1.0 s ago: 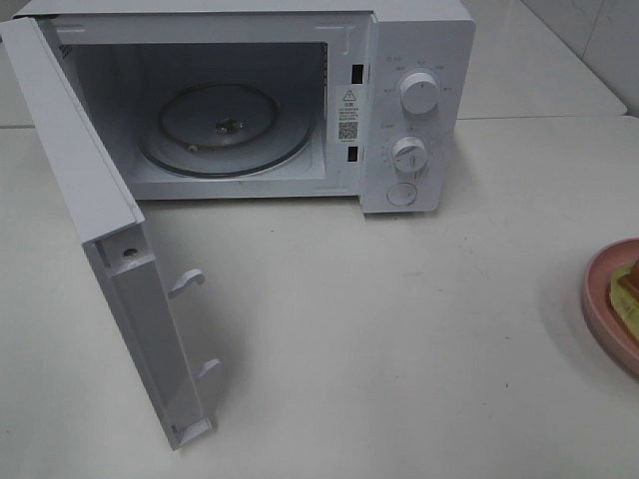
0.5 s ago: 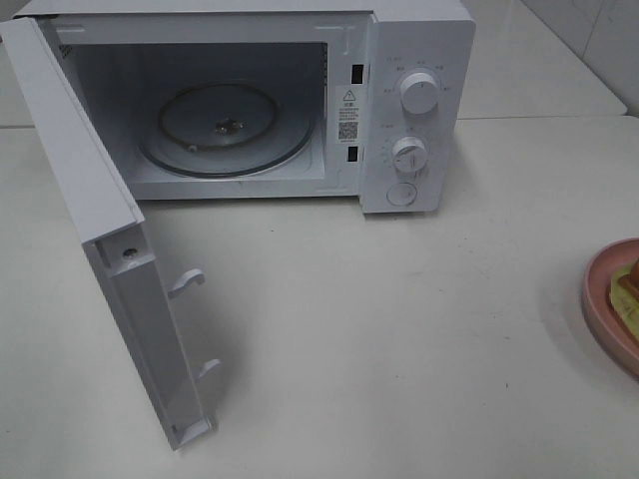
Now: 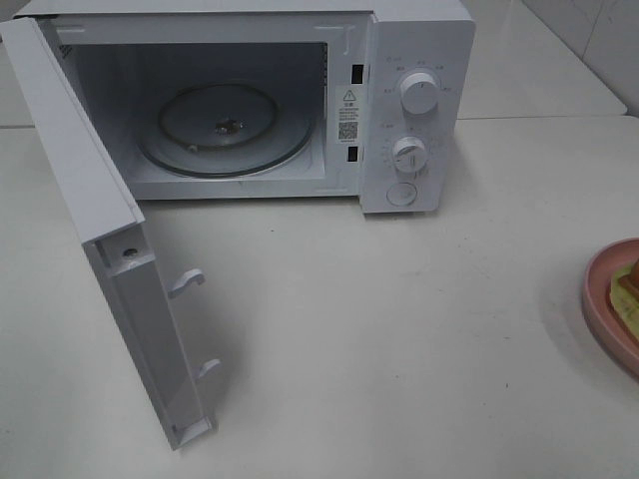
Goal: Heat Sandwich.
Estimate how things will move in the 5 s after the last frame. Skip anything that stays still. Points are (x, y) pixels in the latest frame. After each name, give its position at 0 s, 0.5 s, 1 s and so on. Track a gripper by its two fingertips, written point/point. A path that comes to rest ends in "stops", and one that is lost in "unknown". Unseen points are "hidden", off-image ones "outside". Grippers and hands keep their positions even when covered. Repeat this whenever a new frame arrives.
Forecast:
white microwave door: (102, 224) (102, 224) (102, 224) (102, 224) (102, 224) (149, 184) (203, 131) (203, 130) (204, 123) stops
black robot gripper: outside outside outside outside (36, 155)/(41, 212) (84, 145)/(95, 199) (154, 125)/(175, 175) (224, 109)/(254, 153) (275, 104)/(305, 145) (283, 132)/(310, 169) (292, 161)/(316, 194)

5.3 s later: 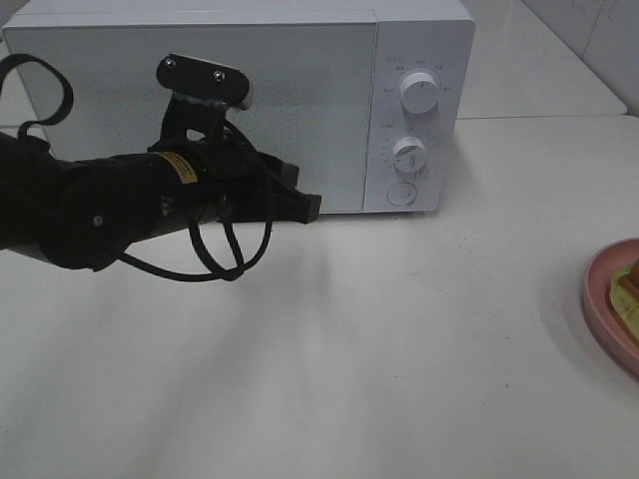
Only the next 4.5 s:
black robot gripper: (297, 176)/(318, 207) (280, 274)/(286, 309) (131, 279)/(137, 313) outside outside outside outside outside outside outside

